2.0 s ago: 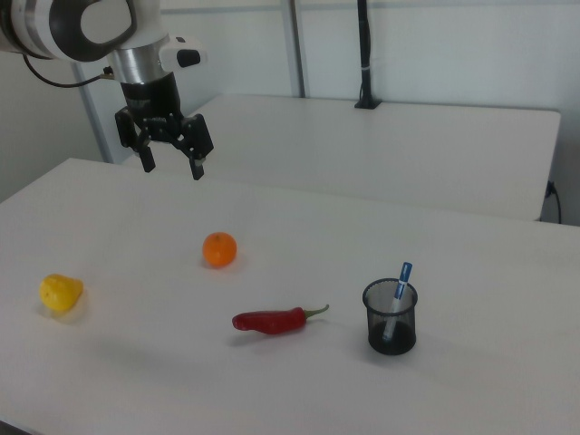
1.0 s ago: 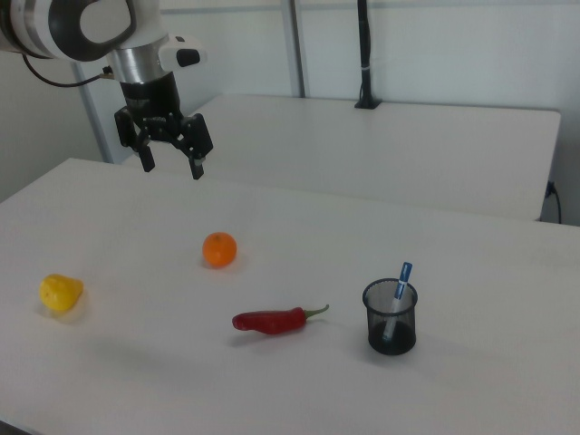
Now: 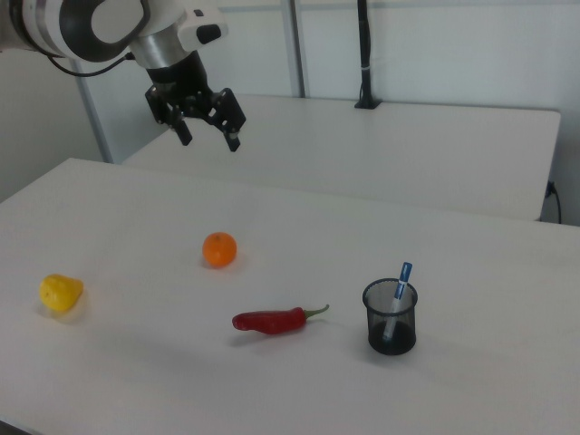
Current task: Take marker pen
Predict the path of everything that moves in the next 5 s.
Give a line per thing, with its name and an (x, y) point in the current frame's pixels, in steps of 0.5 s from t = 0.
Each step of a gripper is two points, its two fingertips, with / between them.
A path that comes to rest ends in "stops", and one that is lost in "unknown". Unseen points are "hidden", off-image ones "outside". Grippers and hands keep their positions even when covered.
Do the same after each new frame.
blue and white marker pen: (397, 302) (397, 302) (397, 302) (397, 302) (397, 302) (397, 302) (397, 302) (397, 302) (400, 301) (405, 300) (410, 298)
black mesh pen holder: (391, 316) (391, 316) (391, 316) (391, 316) (391, 316) (391, 316) (391, 316) (391, 316) (394, 317) (402, 320) (410, 322)
gripper: (234, 148)/(191, 143) (289, 136)/(247, 130) (346, 163)/(309, 156) (374, 189)/(346, 183) (393, 225)/(368, 219) (401, 249)/(380, 245) (413, 260)/(392, 256) (414, 273)/(393, 270) (416, 277)/(403, 275) (415, 279)/(407, 278) (420, 265)/(412, 265)

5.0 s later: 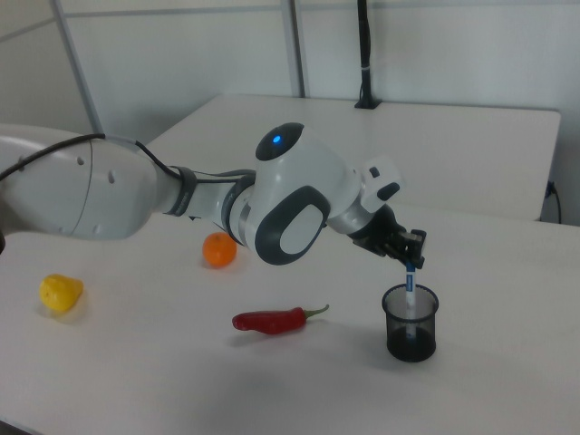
blue and white marker pen: (411, 298) (360, 269) (310, 240) (253, 217) (183, 214) (179, 236) (174, 258) (169, 268) (163, 273) (166, 276) (168, 278)
gripper: (420, 263)/(412, 262) (422, 227)/(414, 226) (360, 188)/(352, 187) (268, 182)/(261, 180) (207, 184)/(200, 181) (198, 210)/(192, 207) (200, 232)/(195, 230) (186, 251)/(181, 249) (184, 251)/(179, 249) (188, 256)/(183, 255) (196, 261)/(176, 254)

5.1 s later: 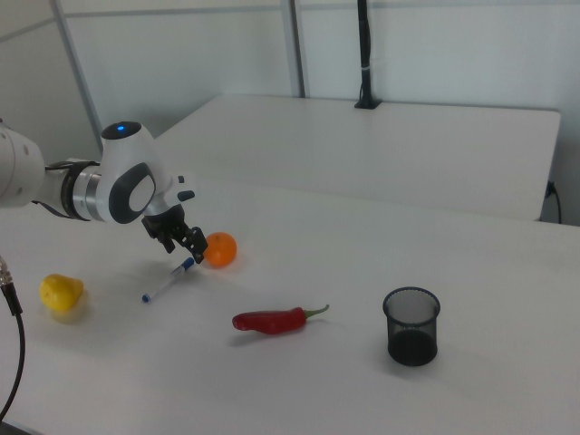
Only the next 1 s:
gripper: (199, 261)/(173, 252) (207, 250)/(177, 239) (200, 216)/(169, 204)

